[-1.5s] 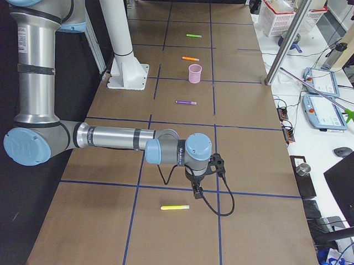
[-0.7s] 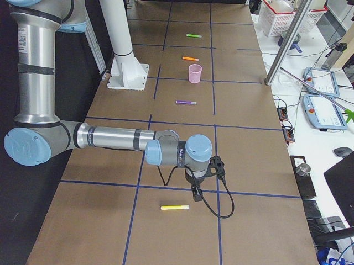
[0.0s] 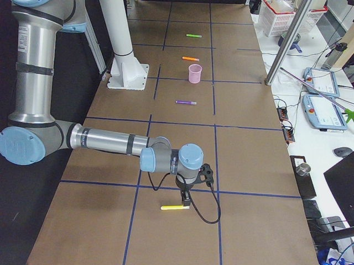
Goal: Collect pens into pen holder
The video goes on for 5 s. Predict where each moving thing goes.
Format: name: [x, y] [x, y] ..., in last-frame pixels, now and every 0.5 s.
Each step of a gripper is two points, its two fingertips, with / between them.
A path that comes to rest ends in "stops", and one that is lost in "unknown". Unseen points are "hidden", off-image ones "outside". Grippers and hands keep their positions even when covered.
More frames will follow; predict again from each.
robot's left gripper: outside/[196, 1] outside/[196, 3] [199, 0]/[196, 4] [199, 0]/[197, 4] [201, 5]/[199, 10] [204, 18]/[203, 23] [203, 27]/[201, 32] [200, 32]/[198, 37] [199, 33]/[197, 39] stops
robot's right gripper: [181, 183]/[185, 202] [175, 199]/[179, 219] [176, 198]/[178, 217] stops

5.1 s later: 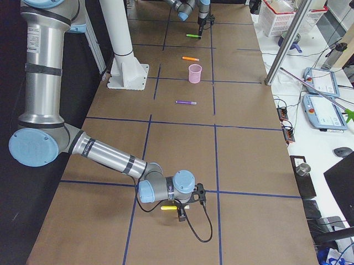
green marker pen: [194, 36] [194, 36] [198, 35] [212, 32] [213, 40] [213, 48] [206, 57] [201, 62] [197, 65] hidden hidden
robot's left gripper: [199, 36]/[198, 39] [199, 38]/[199, 39] [201, 37]/[201, 38] [218, 32]/[217, 33] [229, 32]/[229, 33] [222, 46]/[222, 46] [213, 55]/[213, 55] [208, 59]/[207, 60] [203, 63]/[202, 64] [202, 64]/[201, 65] [203, 62]/[200, 65]

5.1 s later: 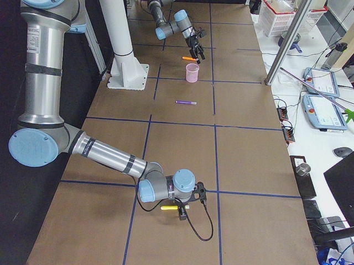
yellow marker pen: [175, 208] [175, 208] [175, 208] [175, 208] [186, 192] [198, 176] [208, 155] [210, 123] [212, 93] [207, 74] [203, 58]
robot's left gripper: [204, 61]/[200, 64] [208, 55]/[205, 59] [208, 48]/[206, 52] [206, 43]/[205, 48] [206, 40]/[204, 45] [203, 39]/[201, 45] [200, 45]/[196, 51] [200, 52]/[197, 58] [198, 54]/[195, 60] stops
robot's right gripper: [178, 197]/[181, 215] [178, 196]/[181, 215] [178, 197]/[181, 215] [179, 201]/[180, 212] [181, 204]/[181, 207] [196, 188]/[197, 191] [214, 152]/[215, 154] [219, 118]/[221, 121] [215, 89]/[216, 91] [211, 69]/[212, 71] [204, 54]/[205, 56]

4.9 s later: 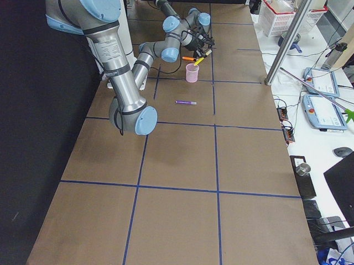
orange marker pen: [191, 59] [191, 59] [191, 59] [191, 59] [191, 59] [191, 59] [191, 59] [195, 55] [200, 51] [206, 46] [213, 42]
robot's left gripper: [197, 56]/[194, 62] [197, 56]/[194, 62] [197, 56]/[193, 62] [196, 57]/[193, 62] [196, 57]/[192, 62] [196, 57]/[192, 62] [196, 57]/[192, 63] [194, 60]/[194, 62] [198, 58]/[197, 59] [210, 47]/[209, 48] [217, 41]/[217, 42]
robot's right gripper: [205, 55]/[206, 57] [204, 52]/[205, 54] [203, 56]/[203, 58] [200, 60]/[201, 62] [200, 60]/[201, 64] [201, 54]/[204, 63] [205, 55]/[208, 65] [206, 61]/[210, 72] [207, 73]/[211, 84] [205, 85]/[208, 96] [197, 90]/[199, 100]

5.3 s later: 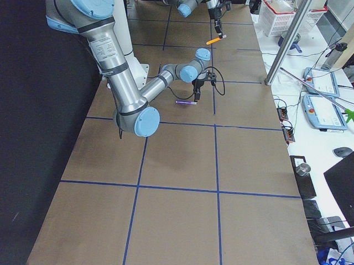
orange marker pen: [216, 40] [219, 42] [219, 44] [214, 49] [209, 54] [204, 58] [197, 61] [194, 65] stops
robot's left gripper: [221, 39]/[221, 40] [225, 37]/[225, 38] [224, 42]/[224, 42] [221, 45]/[221, 46] [217, 48]/[217, 49] [207, 56]/[207, 57] [200, 61]/[199, 62] [198, 63]/[197, 63] [198, 60]/[195, 63] [204, 53]/[201, 57] [214, 39]/[212, 42]
robot's right gripper: [195, 92]/[196, 102] [192, 98]/[192, 107] stops

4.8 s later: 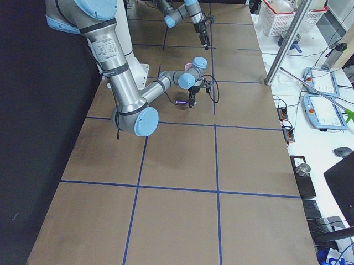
purple marker pen: [186, 103] [186, 103] [186, 103] [187, 103] [191, 99] [199, 94] [202, 84] [203, 71] [204, 58] [200, 57] [197, 59]
robot's left gripper: [209, 47]/[207, 50] [219, 28]/[217, 32] [223, 14]/[221, 18] [224, 9]/[221, 13] [226, 3]/[223, 7] outside/[218, 3] [211, 0]/[208, 4] [208, 1]/[205, 4] stops
robot's right gripper: [190, 98]/[190, 107] [190, 99]/[190, 107] [190, 102]/[190, 106] [191, 103]/[191, 104] [195, 99]/[195, 101] [203, 93]/[203, 95] [213, 83]/[214, 85] [218, 61]/[219, 63] [210, 54]/[211, 55] [200, 52]/[201, 54] [200, 57]/[201, 59]

